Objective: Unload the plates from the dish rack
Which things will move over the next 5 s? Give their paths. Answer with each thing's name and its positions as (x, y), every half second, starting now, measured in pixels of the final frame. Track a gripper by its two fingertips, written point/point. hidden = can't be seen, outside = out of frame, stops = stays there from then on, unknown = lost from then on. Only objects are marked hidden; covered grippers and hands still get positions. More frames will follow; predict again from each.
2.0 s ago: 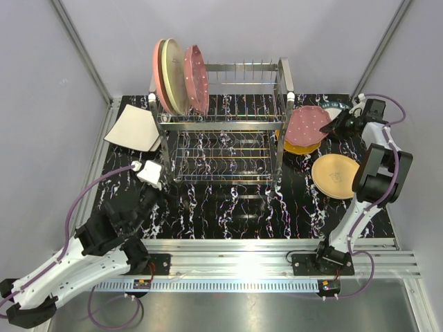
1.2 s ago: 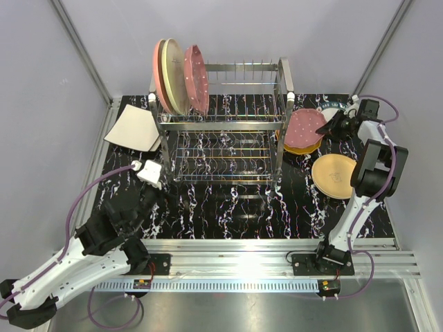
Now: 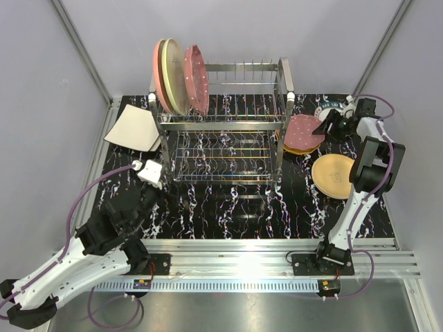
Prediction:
robot's left gripper: (157, 169)/(183, 180) (157, 169)/(183, 180) (156, 168)/(182, 178) (157, 150)/(184, 159) (185, 122)/(214, 132) (183, 81)/(216, 82) (181, 78)/(208, 77) (186, 80)/(195, 80) (188, 73)/(194, 73) (194, 56)/(201, 57) (195, 43)/(202, 43)
robot's right gripper: (313, 134)/(322, 140) (314, 135)/(329, 141) (329, 122)/(353, 123) (318, 141)/(339, 137) (309, 155)/(327, 150) (310, 154)/(329, 148) stops

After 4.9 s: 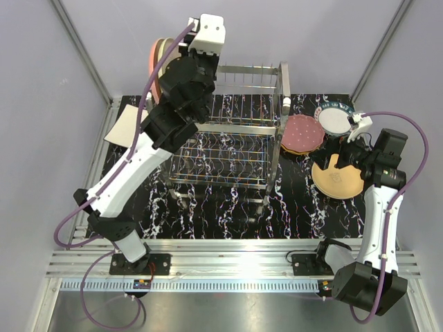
pink polka-dot plate: hidden (203, 71) (218, 146) (227, 187) (238, 195) (252, 192) (262, 194) (264, 197) (270, 192) (277, 182) (287, 153)
robot's left gripper: (194, 44)/(201, 45) (180, 59)/(187, 59) (199, 134)/(203, 134) (210, 170)/(214, 171) (223, 181)/(226, 181) (238, 177)/(240, 178) (249, 180)/(251, 180) (251, 179)/(253, 180) (247, 169)/(256, 173) (196, 154)/(214, 166) (164, 163)/(188, 172)
robot's right gripper: (310, 154)/(330, 147) (310, 155)/(330, 147) (309, 161)/(329, 150) (303, 178)/(318, 164) (290, 185)/(297, 172) (278, 187)/(282, 179) (275, 184)/(277, 179) (275, 183)/(275, 182) (282, 180)/(282, 178) (289, 171)/(290, 168) (303, 142)/(304, 139)

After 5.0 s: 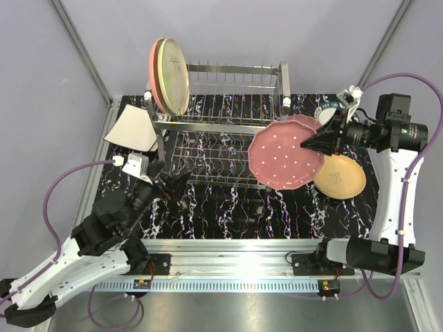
pink polka-dot plate: (286, 155) (318, 109) (341, 86) (327, 104) (311, 122) (306, 128) (305, 127) stops
robot's left gripper: (165, 163)/(189, 172) (158, 166)/(183, 174) (152, 166)/(178, 174) (149, 167)/(175, 174) (149, 169)/(175, 176) stops
robot's right gripper: (302, 143)/(303, 139) (333, 98)/(334, 97) (368, 79)/(368, 80) (352, 102)/(354, 103) (323, 124)/(325, 126) (318, 128)/(321, 130) (315, 128)/(318, 130) (312, 126)/(318, 130) (310, 128)/(322, 135) (314, 127)/(330, 132) (320, 132)/(340, 133)

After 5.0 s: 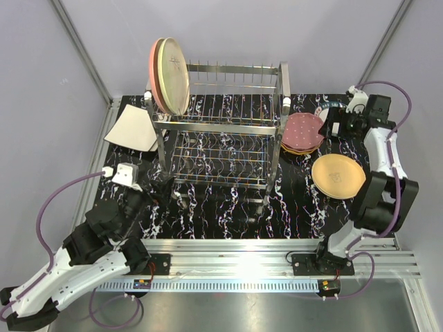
robot's left gripper: (147, 170)/(173, 177) (149, 169)/(176, 175) (136, 154)/(163, 159) (138, 132)/(168, 134) (141, 117)/(174, 118) (145, 106)/(178, 106) (146, 101)/(179, 101) (147, 94)/(180, 92) (153, 84)/(182, 83) (163, 82)/(187, 81) (157, 81)/(182, 80)
robot's right gripper: (320, 132)/(340, 133) (318, 134)/(341, 130) (303, 155)/(320, 148) (302, 158)/(320, 149) stops

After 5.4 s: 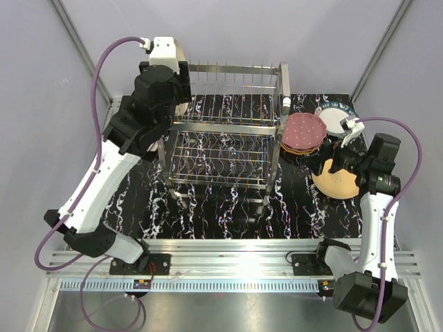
cream and green plate with twig motif: (174, 77) (176, 76) (179, 74) (178, 65) (174, 51) (172, 53) (181, 91) (208, 149) (228, 179) (243, 186) (252, 186)
robot's left gripper: (162, 81)/(182, 80) (169, 79)/(173, 79) (173, 76)/(176, 77) (172, 65)/(176, 66) (169, 57)/(173, 57) (156, 51)/(160, 51) (158, 95)/(160, 95) (189, 147)/(190, 147) (213, 171)/(214, 171) (229, 174)/(230, 175) (241, 174)/(242, 174)
robot's right gripper: (302, 159)/(320, 150) (303, 159)/(321, 150) (303, 159)/(321, 150) (303, 159)/(321, 150) (303, 159)/(321, 150) (303, 159)/(321, 150) (303, 159)/(321, 150) (298, 168)/(312, 156) (296, 177)/(305, 163) (283, 180)/(285, 173) (277, 179)/(277, 175)

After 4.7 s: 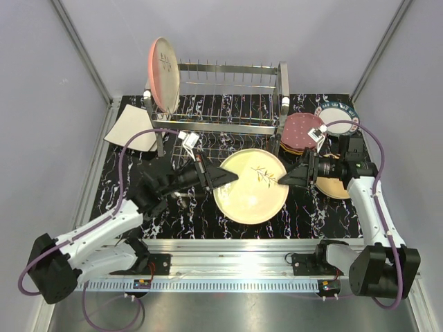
cream and green plate with twig motif: (251, 186) (254, 185) (257, 184) (256, 192) (254, 202) (253, 210) (253, 212) stops
robot's left gripper: (237, 174)/(237, 175) (244, 173)/(244, 173) (237, 165)/(245, 169) (193, 158)/(210, 172) (173, 163)/(193, 176) (168, 166)/(189, 179) (165, 168)/(186, 179) (163, 171)/(184, 182) stops
robot's right gripper: (279, 181)/(280, 175) (275, 180)/(274, 179) (275, 180)/(275, 180) (275, 187)/(275, 187) (270, 197)/(271, 197) (268, 204)/(268, 204) (268, 207)/(268, 207) (266, 209)/(267, 210) (265, 208)/(266, 209) (264, 205)/(267, 210) (262, 202)/(270, 211)

